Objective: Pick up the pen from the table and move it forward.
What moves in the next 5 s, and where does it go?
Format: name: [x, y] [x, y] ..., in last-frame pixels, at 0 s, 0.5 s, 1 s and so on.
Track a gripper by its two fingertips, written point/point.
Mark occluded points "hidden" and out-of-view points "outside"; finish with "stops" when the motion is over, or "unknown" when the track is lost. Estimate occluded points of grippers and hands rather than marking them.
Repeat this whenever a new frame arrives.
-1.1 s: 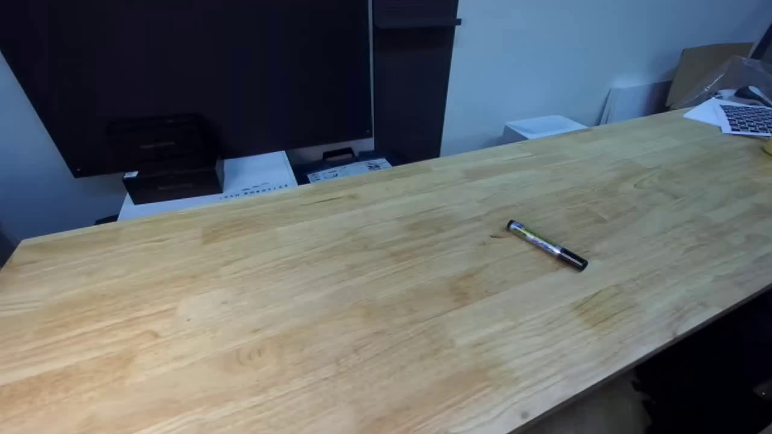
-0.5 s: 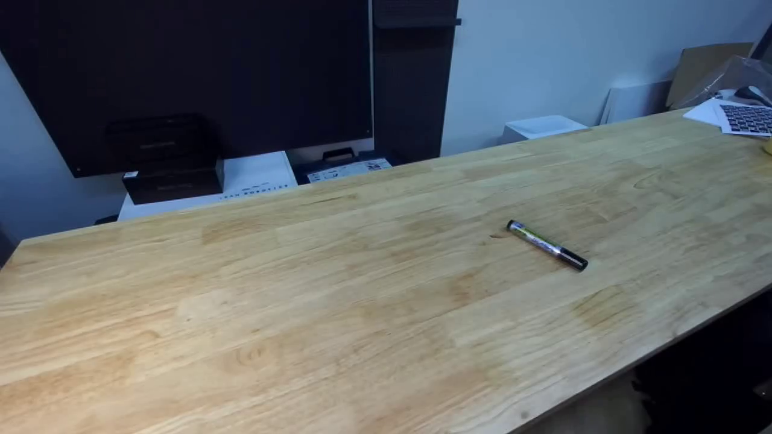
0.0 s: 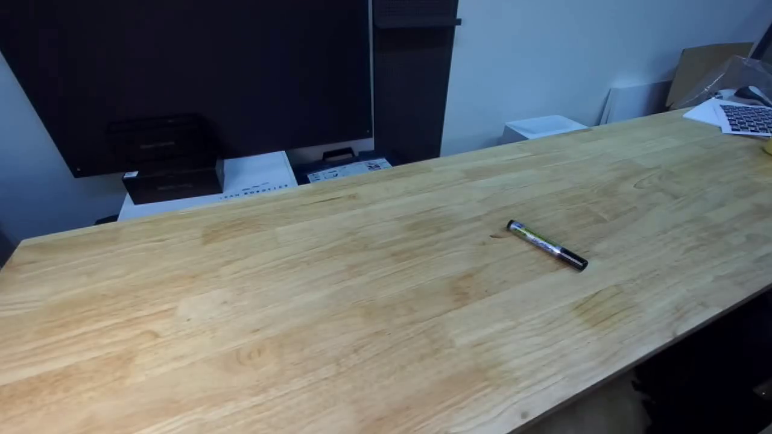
black-capped marker pen: [548, 245] [548, 245] [548, 245] [548, 245] [548, 245] [548, 245] [548, 245] [547, 244] [547, 244] [534, 222] [517, 165]
gripper: outside outside [594, 93]/[553, 106] [576, 124]/[539, 137] [565, 132]/[530, 150] [561, 185]/[529, 208] [577, 228]/[547, 254] [580, 243]/[551, 265] [566, 252]/[552, 261] [546, 231]/[539, 236] [528, 168]/[521, 172]

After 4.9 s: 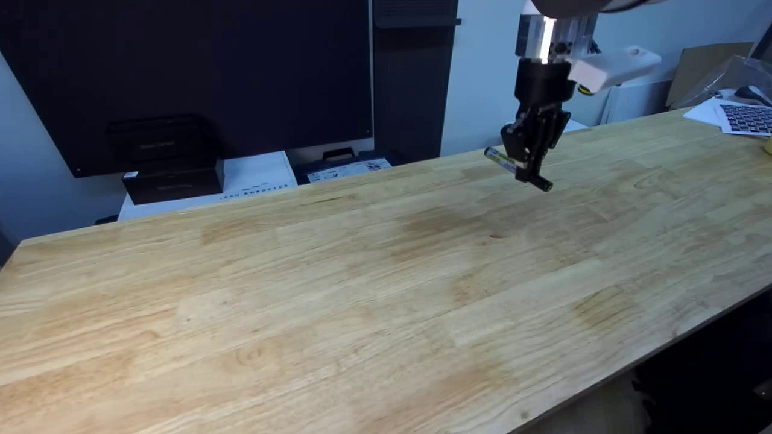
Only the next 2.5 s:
black-capped marker pen: [519, 169] [506, 144] [490, 172] [484, 181] stops
gripper: [530, 177]/[523, 181] [517, 147]/[510, 149] [499, 178]/[492, 181] [495, 185]/[486, 189] [490, 161]/[465, 171] [500, 143]/[468, 155]

